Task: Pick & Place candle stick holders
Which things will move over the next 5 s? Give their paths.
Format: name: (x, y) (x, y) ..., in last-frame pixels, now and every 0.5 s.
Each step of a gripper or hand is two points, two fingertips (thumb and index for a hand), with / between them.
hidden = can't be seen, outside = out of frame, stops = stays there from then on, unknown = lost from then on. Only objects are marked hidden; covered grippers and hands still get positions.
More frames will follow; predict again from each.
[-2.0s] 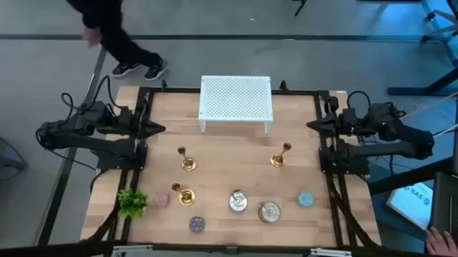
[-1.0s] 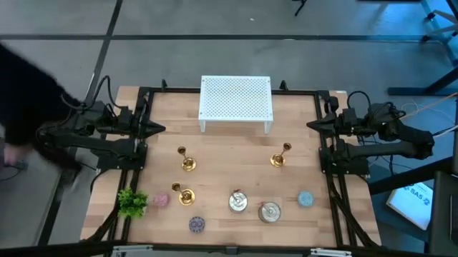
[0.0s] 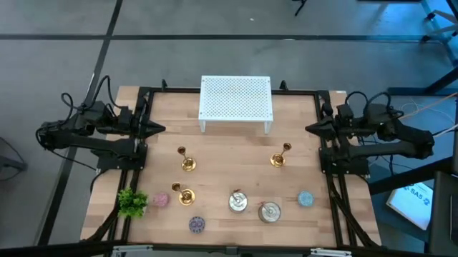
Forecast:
robot's right gripper: (305, 129)/(305, 129) (288, 136)/(288, 136) (290, 142)/(290, 141) (286, 146)/(286, 139) (286, 143)/(288, 134) (283, 149)/(284, 137) (285, 149)/(288, 136) (288, 154)/(290, 141) (282, 157)/(284, 146) (282, 154)/(283, 148) (281, 151)/(281, 150)

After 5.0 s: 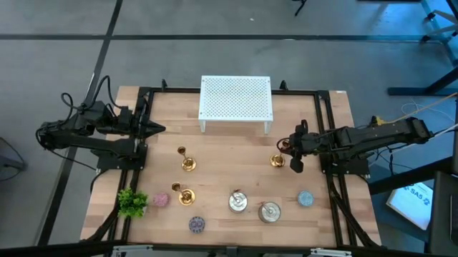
gold candlestick holder: (281, 154) (279, 145) (281, 125) (276, 91) (268, 64) (267, 66) (267, 66) (267, 68) (266, 70) (262, 71) (261, 72)
robot's right gripper: (281, 151)/(281, 150) (279, 143)/(280, 142) (286, 120)/(286, 120) (278, 86)/(279, 85) (269, 59)/(270, 59) (268, 59)/(268, 59) (268, 60)/(269, 60) (268, 61)/(269, 60) (266, 65)/(267, 64) (262, 65)/(262, 65) (261, 68)/(264, 64)

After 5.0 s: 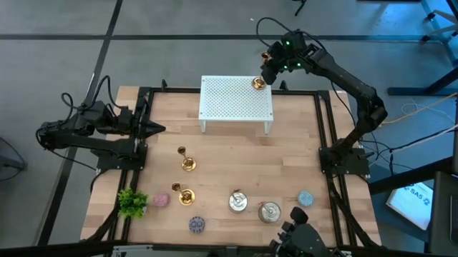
gold candlestick holder: (187, 159) (187, 159) (187, 159) (187, 159) (187, 159) (187, 159) (187, 159) (187, 159) (187, 160) (187, 161) (191, 150)
robot's left gripper: (166, 128)/(166, 129) (166, 129)/(166, 129) (166, 129)/(166, 129) (166, 129)/(166, 129) (166, 127)/(166, 128) (166, 132)/(166, 133) (174, 147)/(173, 152) (173, 155)/(172, 160) (186, 154)/(186, 158) (188, 156)/(188, 157) (191, 147)/(191, 148)
robot's right gripper: (261, 68)/(264, 64) (266, 70)/(273, 63) (276, 93)/(282, 84) (267, 130)/(271, 120) (250, 152)/(251, 141) (248, 154)/(249, 143) (251, 163)/(251, 152) (253, 166)/(253, 154) (253, 166)/(252, 153) (253, 166)/(252, 153) (247, 157)/(246, 144)

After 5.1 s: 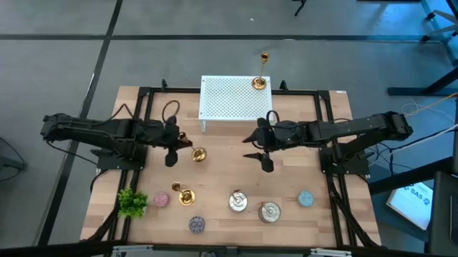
gold candlestick holder: (192, 147) (204, 141) (215, 143) (217, 142) (219, 142) (221, 139) (231, 124) (251, 101) (262, 86) stops
human hand on the left: outside outside outside outside outside outside outside outside (52, 127)/(55, 136) (97, 76)/(97, 84) (145, 45)/(143, 53)
robot's left gripper: (193, 143)/(193, 144) (203, 138)/(203, 138) (215, 139)/(215, 139) (219, 138)/(219, 139) (218, 139)/(218, 140) (217, 135)/(217, 139) (194, 120)/(194, 127) (189, 124)/(189, 128) (185, 126)/(185, 127) stops
robot's right gripper: (243, 155)/(243, 142) (224, 146)/(224, 135) (212, 145)/(212, 134) (214, 143)/(214, 139) (215, 141)/(215, 140) (215, 140)/(215, 139) (226, 123)/(226, 123) (248, 95)/(248, 95) (261, 82)/(261, 82) (262, 80)/(262, 80) (257, 83)/(260, 81)

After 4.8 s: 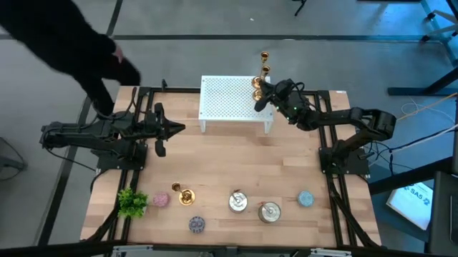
gold candlestick holder: (184, 194) (184, 194) (184, 194) (184, 194) (184, 194) (184, 194) (184, 194) (187, 190) (199, 174) (219, 154) (233, 148)
human hand on the left: (121, 53)/(120, 61) (179, 37)/(176, 44) (218, 34)/(215, 42) outside outside outside outside outside outside outside outside
robot's left gripper: (185, 126)/(185, 127) (185, 125)/(185, 127) (185, 129)/(185, 131) (171, 144)/(170, 146) (167, 175)/(165, 179) (175, 185)/(171, 192) (185, 188)/(180, 197) (185, 192)/(185, 193) (200, 170)/(200, 170) (221, 145)/(221, 146) (237, 143)/(237, 143)
robot's right gripper: (259, 82)/(260, 81) (255, 85)/(259, 82) (256, 90)/(267, 83) (264, 106)/(274, 98) (260, 123)/(266, 112) (259, 123)/(266, 112) (259, 122)/(266, 111) (259, 123)/(265, 113) (253, 138)/(255, 125) (241, 153)/(240, 136) (232, 152)/(231, 139)

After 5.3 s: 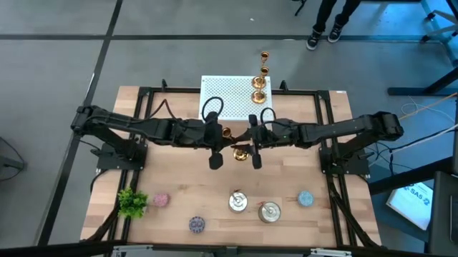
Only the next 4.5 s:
gold candlestick holder: (235, 145) (236, 142) (248, 123) (259, 102) (263, 95) stops
robot's left gripper: (237, 140)/(237, 141) (236, 137)/(236, 140) (228, 131)/(228, 136) (206, 132)/(206, 134) (199, 134)/(199, 135) (199, 134)/(199, 135) (199, 134)/(199, 135) (199, 133)/(199, 135) (199, 136)/(199, 138) (203, 149)/(202, 156)
robot's right gripper: (231, 146)/(231, 141) (231, 142)/(231, 141) (244, 123)/(244, 122) (254, 98)/(255, 98) (262, 93)/(262, 92) (264, 90)/(264, 90) (261, 94)/(263, 92) (259, 97)/(267, 89) (266, 108)/(275, 99) (266, 139)/(270, 127)

